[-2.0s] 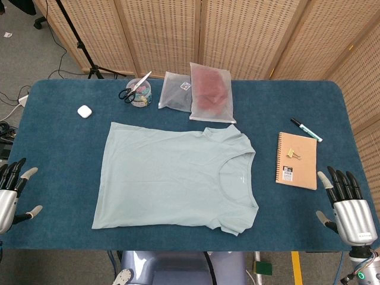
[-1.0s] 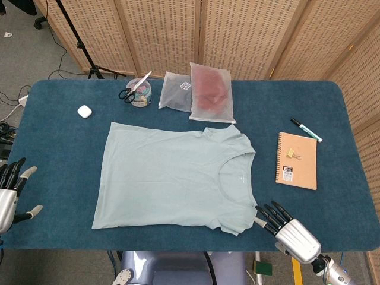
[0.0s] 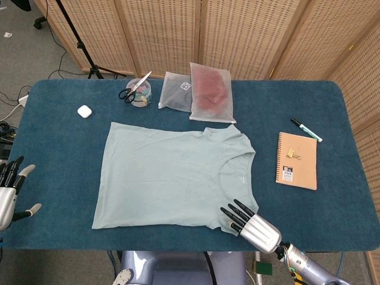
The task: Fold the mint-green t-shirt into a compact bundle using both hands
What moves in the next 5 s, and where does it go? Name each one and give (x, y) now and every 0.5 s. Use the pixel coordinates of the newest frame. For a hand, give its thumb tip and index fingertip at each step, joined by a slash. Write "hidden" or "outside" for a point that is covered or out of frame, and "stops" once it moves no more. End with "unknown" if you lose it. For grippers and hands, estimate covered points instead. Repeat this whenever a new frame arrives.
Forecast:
mint-green t-shirt: (177, 179) (177, 179) (177, 179) (177, 179) (177, 179) (177, 179) (177, 179) (177, 179) (177, 179) (176, 182) (176, 194)
left robot hand: (40, 205)/(34, 166) (40, 205)/(34, 166) (53, 209)/(52, 172) (78, 222)/(83, 196) (90, 231)/(95, 211) (94, 233)/(100, 216) (97, 230)/(102, 216) (98, 228)/(101, 220) (97, 228)/(99, 224) (91, 231)/(93, 229) (87, 240)/(89, 237)
right robot hand: (242, 237)/(230, 223) (238, 237)/(227, 225) (237, 235)/(226, 224) (242, 233)/(229, 221) (243, 230)/(231, 220) (244, 229)/(232, 219) (244, 229)/(233, 219) (244, 229)/(233, 220) (244, 230)/(233, 221) (240, 237)/(231, 230) (240, 253)/(230, 248)

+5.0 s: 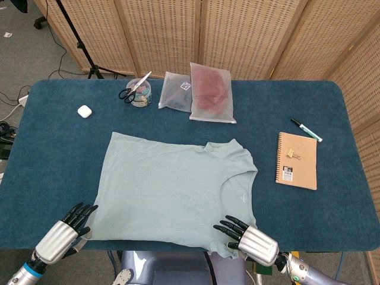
mint-green t-shirt: (176, 194) (176, 208) (177, 215) (179, 211) (178, 195) (179, 189) (180, 186) (181, 184) stops
left robot hand: (87, 240)/(89, 237) (83, 252)/(85, 250) (84, 261)/(87, 258) (87, 246)/(90, 244) (93, 206)/(95, 202) (101, 178)/(104, 174) (109, 166)/(111, 163) (113, 161)/(115, 157) (116, 158)/(118, 150) (115, 154)/(120, 132) (110, 153)/(114, 129)
right robot hand: (240, 253)/(230, 248) (243, 272)/(232, 268) (246, 280)/(235, 276) (246, 264)/(236, 260) (246, 217)/(237, 212) (244, 181)/(239, 176) (243, 167)/(238, 161) (244, 160)/(240, 155) (246, 157)/(242, 152) (247, 160)/(242, 147) (250, 167)/(244, 136)

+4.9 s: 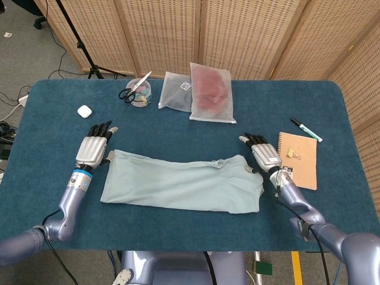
mint-green t-shirt: (182, 183) (182, 183) (182, 183) (182, 183) (182, 183) (182, 183) (182, 183) (179, 182) (156, 174) (109, 163) (102, 161)
left robot hand: (113, 152)/(117, 128) (103, 154)/(107, 129) (100, 157)/(104, 133) (107, 160)/(112, 138) (114, 160)/(119, 142) (117, 159)/(121, 148) (118, 159)/(121, 153) (114, 157)/(116, 153) (86, 149)/(88, 144) (38, 142)/(39, 137) (42, 140)/(43, 135)
right robot hand: (246, 167)/(240, 138) (260, 165)/(256, 130) (279, 179)/(277, 140) (293, 195)/(291, 156) (295, 197)/(294, 159) (294, 197)/(293, 159) (294, 197)/(293, 159) stops

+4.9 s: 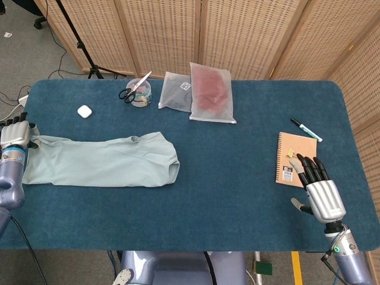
mint-green t-shirt: (101, 162) (112, 161) (124, 161) (137, 160) (141, 160) stops
left robot hand: (37, 140)/(38, 135) (72, 139)/(74, 134) (107, 138)/(110, 132) (137, 138)/(140, 132) (157, 138)/(160, 133) (167, 144)/(173, 130) (167, 152)/(179, 121) (137, 159)/(148, 136) (122, 162)/(130, 147) (124, 161)/(129, 149) (127, 161)/(133, 151)
right robot hand: (292, 199)/(290, 160) (293, 199)/(292, 159) (294, 198)/(294, 158) (296, 197)/(296, 157) (298, 196)/(299, 156) (300, 195)/(302, 155) (301, 195)/(303, 155) (298, 197)/(298, 157) (295, 198)/(294, 158) stops

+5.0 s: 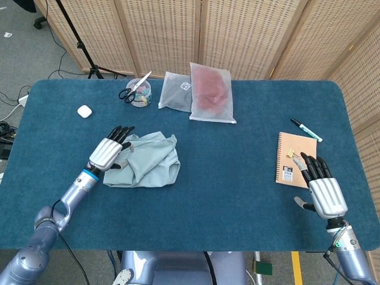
left robot hand: (127, 161)/(133, 151) (128, 161)/(133, 150) (128, 160)/(132, 151) (127, 158)/(130, 150) (130, 155)/(134, 148) (144, 156)/(150, 149) (168, 165)/(174, 162) (175, 175)/(182, 173) (178, 179)/(193, 170) (175, 173)/(194, 154) (167, 162)/(184, 140)

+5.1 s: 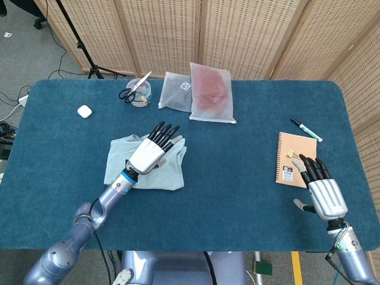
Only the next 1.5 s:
left robot hand: (165, 160)/(181, 137) (169, 163)/(186, 139) (171, 166)/(189, 142) (166, 160)/(182, 133)

